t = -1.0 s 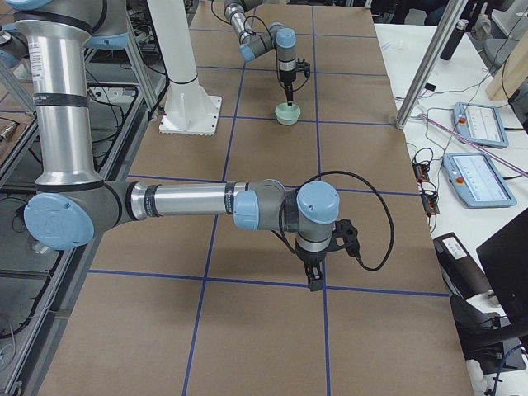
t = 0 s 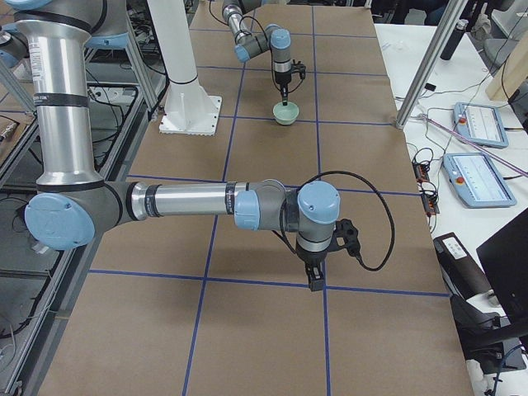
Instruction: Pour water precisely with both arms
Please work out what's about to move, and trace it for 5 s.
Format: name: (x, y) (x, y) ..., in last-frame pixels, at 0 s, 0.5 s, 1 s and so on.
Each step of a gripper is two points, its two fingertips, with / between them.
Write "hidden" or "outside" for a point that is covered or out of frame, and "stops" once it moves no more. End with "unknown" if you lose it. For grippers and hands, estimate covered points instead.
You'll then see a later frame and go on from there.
light green bowl: (285, 113) (290, 93) (296, 72) (296, 57) stops
robot's left gripper: (283, 107)/(283, 107) (290, 91)/(290, 92) (297, 67)/(297, 68) (298, 50)/(298, 51) (296, 46)/(296, 47) (297, 46)/(297, 46) (301, 42)/(298, 45) (310, 20)/(305, 27) outside/(308, 2) outside outside

